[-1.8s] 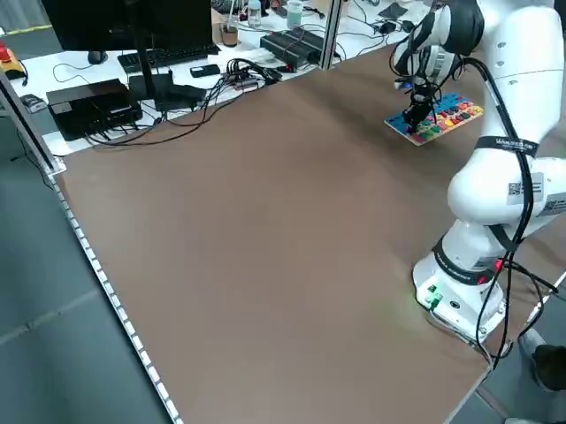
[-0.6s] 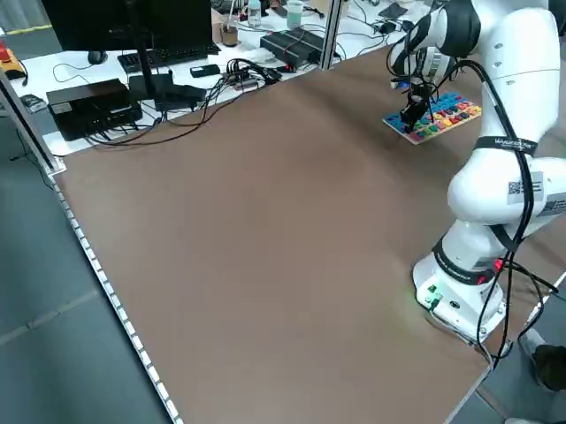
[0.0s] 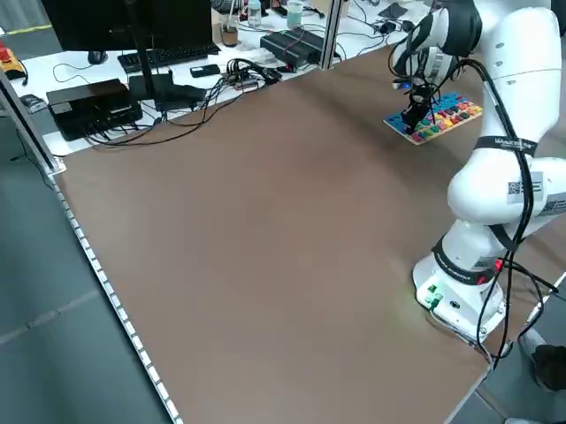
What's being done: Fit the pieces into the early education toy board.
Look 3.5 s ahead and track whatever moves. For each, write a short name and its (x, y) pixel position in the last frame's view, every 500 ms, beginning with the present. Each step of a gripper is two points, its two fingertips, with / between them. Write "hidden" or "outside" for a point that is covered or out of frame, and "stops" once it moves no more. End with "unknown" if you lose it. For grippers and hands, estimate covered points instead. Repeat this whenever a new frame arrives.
gripper: (406, 128)/(411, 132) (406, 129)/(414, 130) (405, 130)/(417, 128) (391, 104)/(405, 101) (374, 72)/(390, 68) (356, 39)/(375, 34) outside outside

